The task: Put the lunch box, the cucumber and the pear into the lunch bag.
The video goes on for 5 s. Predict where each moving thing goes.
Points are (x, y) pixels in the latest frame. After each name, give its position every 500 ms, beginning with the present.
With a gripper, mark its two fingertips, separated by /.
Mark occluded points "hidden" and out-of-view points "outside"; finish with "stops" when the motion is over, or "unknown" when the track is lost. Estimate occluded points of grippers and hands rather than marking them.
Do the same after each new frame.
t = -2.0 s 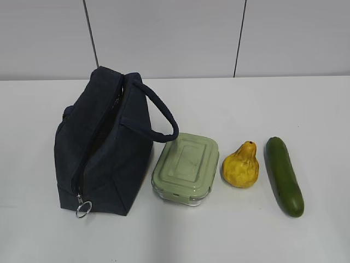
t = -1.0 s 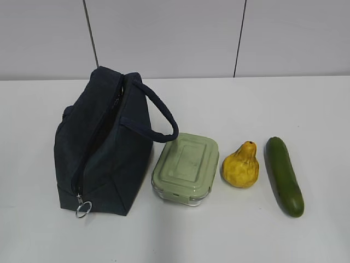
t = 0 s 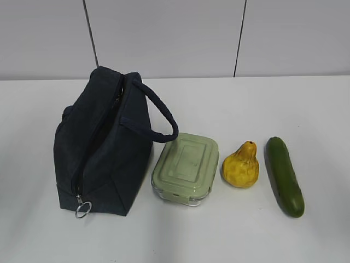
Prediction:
green cucumber: (285, 176) (285, 176) (285, 176) (285, 176) (285, 176) (285, 176) (285, 176) (285, 176) (286, 169) (289, 155) (291, 140)
robot's left gripper: outside outside outside (8, 105)/(21, 102) (10, 109)/(23, 107) (10, 108)/(23, 107) (10, 108)/(23, 107) (10, 108)/(23, 107) (10, 108)/(23, 107) (8, 110)/(20, 110) (17, 116)/(29, 115)
robot's right gripper: outside (342, 126)/outside (315, 112)/(343, 109) (305, 126)/(331, 122) (292, 158)/(324, 153) (283, 173)/(316, 169) (277, 181)/(310, 178) (273, 188)/(304, 185) (270, 196)/(300, 193) (283, 194)/(300, 191) (286, 164)/(304, 160)

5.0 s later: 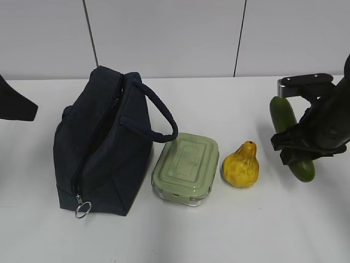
green cucumber: (291, 139) (290, 118) (285, 114) (278, 114) (272, 113) (251, 105) (174, 68) (109, 57) (96, 77) (100, 100) (116, 116)
robot's left gripper: (20, 115)/(32, 115) (48, 123)/(58, 124) (72, 143)/(81, 144) (51, 124)/(62, 126) (55, 140)/(69, 142) (67, 149)/(67, 149) (67, 148)/(67, 148) (68, 147)/(68, 147) (69, 145)/(69, 145) stops
robot's right gripper: (286, 161)/(304, 157) (284, 134)/(303, 132) (275, 136)/(293, 134) (275, 136)/(293, 134) (273, 137)/(291, 135) (253, 133)/(270, 132) (161, 87)/(179, 89) (93, 74)/(114, 78) (75, 97)/(96, 100) (84, 124)/(104, 122) (101, 137)/(121, 137)

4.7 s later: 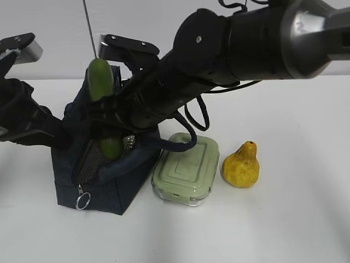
green cucumber: (106, 109) (122, 119) (128, 123) (123, 127) (116, 137) (114, 135) (113, 135) (112, 135) hidden hidden hidden
robot's right gripper: (94, 132)/(113, 129) (115, 143)/(134, 142) (120, 150)/(139, 148) (111, 140)/(136, 137) (100, 125)/(126, 122) (106, 91)/(132, 85) (177, 100)/(200, 90) (229, 108)/(251, 100) (235, 139)/(255, 129) (239, 137)/(261, 131) (238, 153)/(259, 147)

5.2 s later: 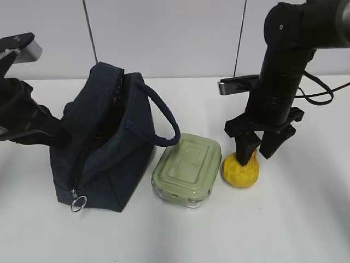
yellow pear: (241, 167) (240, 167) (240, 166) (239, 165) (240, 166) (241, 167) (241, 167) (246, 140) (173, 99) (121, 99) (104, 119)
robot's right gripper: (241, 161)/(262, 155) (235, 163)/(255, 157) (232, 166)/(252, 160) (231, 165)/(251, 159) (228, 156)/(248, 150) (233, 158)/(253, 152) (239, 157)/(248, 154) (248, 138)/(255, 136) (188, 81)/(195, 80) (103, 83)/(112, 80) (111, 109)/(119, 105)

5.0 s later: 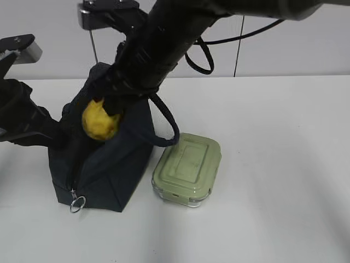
yellow pear: (103, 117) (120, 138) (103, 144) (100, 145) (100, 145) (100, 145) (100, 145) hidden hidden hidden hidden
robot's right gripper: (107, 105)/(115, 102) (119, 132)/(134, 123) (100, 110)/(128, 99) (147, 99)/(174, 95) (185, 141)/(210, 147) (203, 153)/(223, 167) (208, 167)/(228, 181) (203, 165)/(223, 179) (199, 167)/(218, 181) (194, 158)/(213, 172) (191, 166)/(208, 181)

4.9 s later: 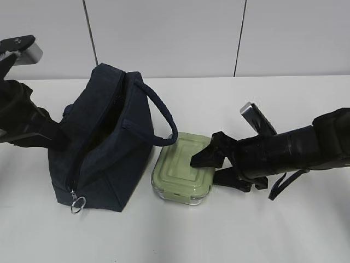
green-lidded lunch box: (185, 168) (180, 168) (193, 156) (204, 132) (212, 97) (219, 95) (168, 53) (141, 70) (113, 88) (126, 115) (126, 119)
robot's left gripper: (66, 146)/(66, 146) (65, 146)/(65, 146) (65, 146)/(65, 146) (65, 146)/(65, 146) (65, 146)/(65, 146) (65, 146)/(65, 146) (65, 146)/(65, 146) (64, 141)/(64, 141) (63, 139)/(63, 139) (64, 136)/(64, 136) (64, 136)/(64, 136)
robot's right gripper: (192, 163)/(210, 178) (192, 168)/(202, 177) (197, 162)/(207, 170) (211, 135)/(222, 142) (225, 98)/(237, 104) (234, 98)/(245, 104) (183, 55)/(195, 63) (133, 58)/(147, 66) (118, 82)/(133, 87) (135, 113)/(150, 114) (143, 126)/(158, 128)

